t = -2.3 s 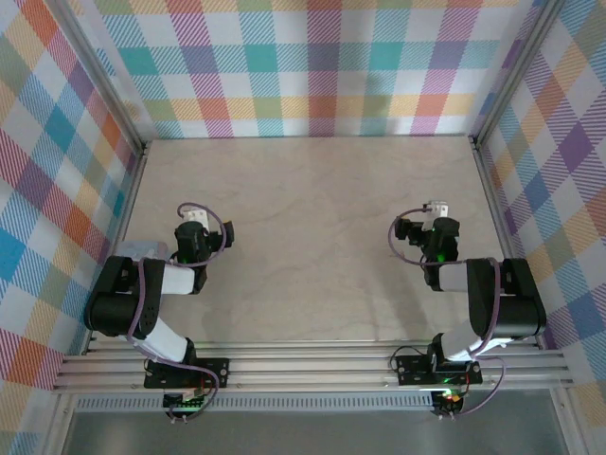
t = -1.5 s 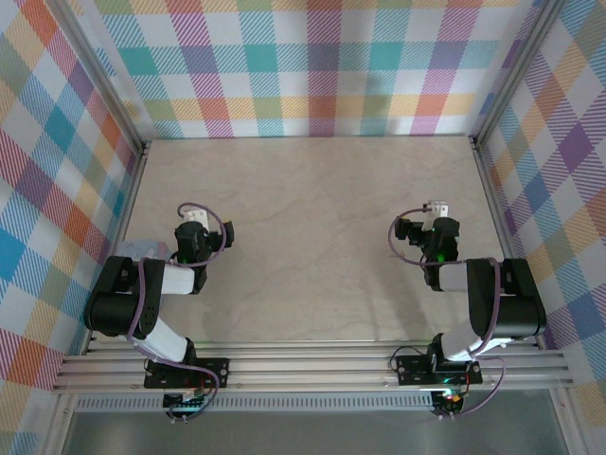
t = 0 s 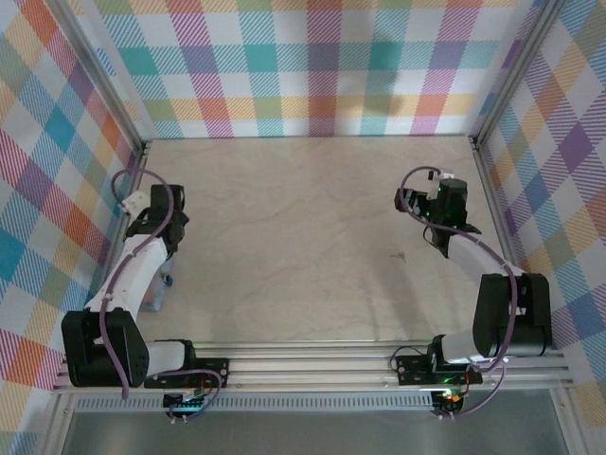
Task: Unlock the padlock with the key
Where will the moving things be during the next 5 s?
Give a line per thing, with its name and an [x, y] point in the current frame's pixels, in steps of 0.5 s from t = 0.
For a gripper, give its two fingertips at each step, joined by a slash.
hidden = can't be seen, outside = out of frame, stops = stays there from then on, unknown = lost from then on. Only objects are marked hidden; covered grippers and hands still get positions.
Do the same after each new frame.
light blue tin box: [140, 275] [142, 274] [162, 261] [194, 240] [225, 218] [225, 218] [246, 211] [262, 214] [267, 214] [270, 213] [294, 200]
small teal padlock: [168, 280] [168, 278] hidden hidden hidden hidden hidden [286, 230] [284, 232] [281, 233] [297, 222]
robot's left gripper: [137, 240]/[165, 216] [125, 287]/[145, 256] [144, 264]/[168, 238] [209, 222]/[237, 207] [218, 218]/[247, 204] [195, 230]/[217, 211] [225, 214]/[244, 199] [233, 203]/[255, 189] [226, 239]/[243, 222] [244, 227]/[253, 215] [266, 200]/[273, 193]
robot's right gripper: [402, 192]/[433, 197] [363, 204]/[392, 207] [348, 212]/[376, 214] [349, 209]/[378, 212] [331, 196]/[357, 199] [261, 206]/[277, 206] [259, 226]/[267, 227] [261, 222]/[274, 221] [277, 187]/[298, 188] [283, 199]/[293, 200] [314, 195]/[322, 198]

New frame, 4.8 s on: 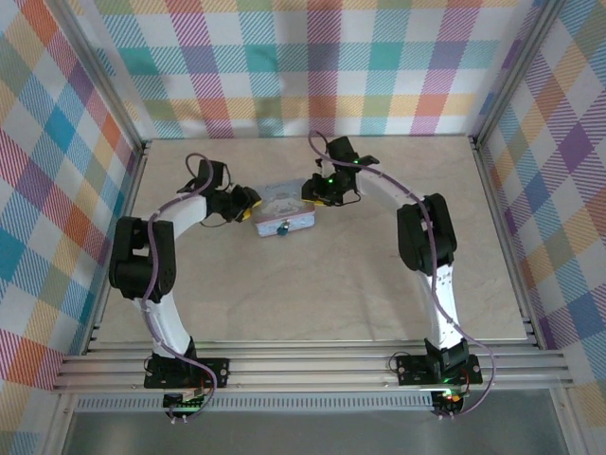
light blue tin box: [283, 207] [306, 205] [326, 213] [332, 215] stops
small teal padlock: [283, 229] [307, 226] [323, 234] [327, 237] stops
small metal keys: [400, 256] [400, 256] [400, 256] [400, 256] [400, 256] [400, 256] hidden hidden hidden [387, 259] hidden
robot's left gripper: [254, 210]/[261, 202] [284, 198]/[292, 192] [299, 208]/[315, 199] [287, 210]/[306, 203] [268, 246]/[288, 242] [271, 249]/[290, 246] [289, 250]/[308, 251] [289, 251]/[308, 251] [287, 249]/[306, 250] [279, 249]/[298, 250] [284, 248]/[303, 248]
robot's right gripper: [302, 199]/[309, 201] [331, 200]/[339, 203] [340, 205]/[358, 212] [374, 225]/[393, 231] [389, 255]/[405, 258] [389, 253]/[407, 245] [390, 260]/[405, 247] [392, 264]/[403, 253] [396, 263]/[401, 258] [386, 251]/[386, 250] [380, 264]/[393, 254]

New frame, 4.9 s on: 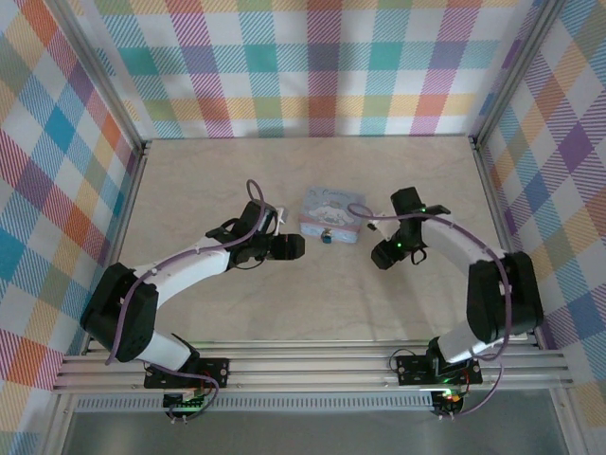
small metal keys: hidden hidden hidden hidden [350, 227] [323, 222] [317, 221] [314, 222] [310, 220] [309, 224] [309, 227]
robot's left gripper: [282, 247]/[301, 247] [284, 251]/[302, 251] [283, 251]/[302, 251] [280, 249]/[299, 247] [287, 230]/[301, 224] [302, 222]/[313, 217] [309, 220]/[316, 216] [313, 218]/[313, 218] [304, 212]/[304, 212] [313, 217]/[313, 217] [313, 220]/[313, 220]
robot's right gripper: [379, 261]/[393, 250] [383, 262]/[393, 253] [388, 255]/[388, 255] [381, 247]/[381, 247] [355, 225]/[355, 225] [324, 222]/[324, 221] [318, 220]/[318, 220] [315, 223]/[315, 223] [317, 222]/[325, 217] [309, 232]/[311, 228] [309, 232]/[309, 231]

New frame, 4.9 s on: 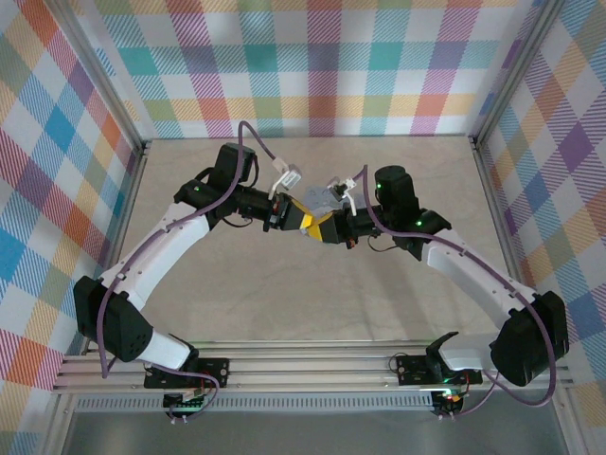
small metal keys: [309, 227] [308, 226] [304, 222] [302, 216] [301, 214] [300, 215] [299, 216] [301, 218] [301, 222] [302, 226] [306, 230]
robot's left gripper: [313, 220]/[313, 220] [313, 219]/[313, 219] [310, 210]/[315, 214] [292, 203]/[297, 206] [296, 203]/[299, 205] [301, 208]/[303, 209] [303, 211]/[303, 211] [301, 212]/[301, 212] [298, 217]/[298, 217] [298, 219]/[298, 219] [303, 223]/[303, 223]
robot's right gripper: [309, 232]/[309, 232] [308, 230]/[308, 230] [307, 226]/[307, 226] [306, 218]/[306, 218] [302, 217]/[302, 217] [301, 218]/[301, 218] [301, 220]/[301, 220] [303, 220]/[306, 218] [306, 206]/[313, 206] [301, 208]/[309, 211] [299, 216]/[307, 220]

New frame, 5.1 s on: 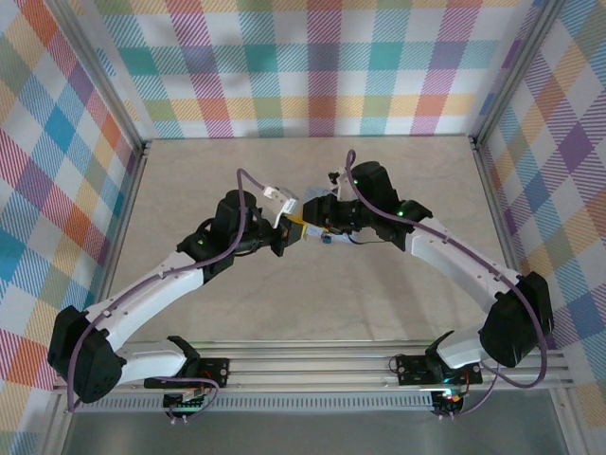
small metal keys: [307, 231] [311, 227] [315, 224] [315, 225] [314, 225] [315, 221] [319, 210] [321, 202] stops
robot's left gripper: [305, 225]/[305, 225] [307, 220]/[307, 220] [312, 219]/[312, 220] [312, 223]/[312, 223] [313, 222]/[313, 222] [312, 220]/[312, 220] [299, 203]/[304, 205] [282, 199]/[291, 200] [306, 194]/[308, 190] [316, 195]/[316, 192] [318, 197]/[318, 195]
robot's right gripper: [299, 216]/[308, 220] [316, 206]/[320, 205] [318, 212]/[320, 210] [317, 216]/[318, 214] [315, 219]/[315, 218] [314, 218]/[314, 218] [322, 207]/[322, 207] [332, 193]/[332, 193] [324, 193]/[325, 193] stops

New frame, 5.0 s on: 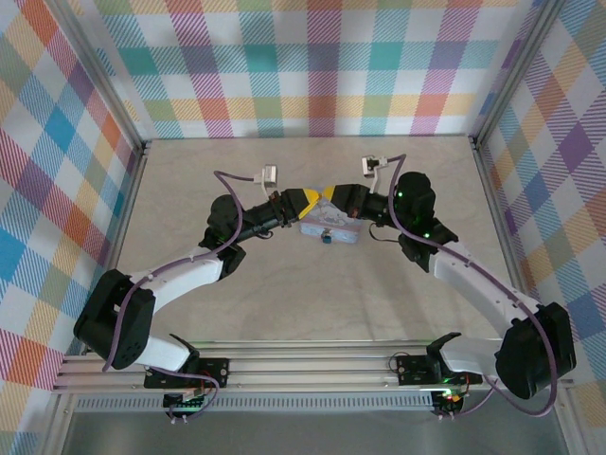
small metal keys: [321, 197] [322, 197] [322, 198] [322, 198] [320, 202] [296, 230] [280, 257] [278, 263] stops
robot's left gripper: [318, 197]/[318, 195] [318, 198]/[318, 196] [319, 200]/[320, 197] [319, 198]/[319, 198] [316, 204]/[316, 204] [291, 225]/[291, 225] [275, 260]/[275, 260] [272, 266]/[272, 266] stops
robot's right gripper: [325, 191]/[325, 191] [327, 190]/[327, 190] [326, 190]/[326, 190] [326, 191]/[326, 191] [325, 194]/[328, 195] [314, 224]/[329, 228] [312, 242]/[329, 243] [317, 237]/[331, 237] [321, 236]/[335, 236] [324, 237]/[336, 238] [323, 238]/[330, 238]

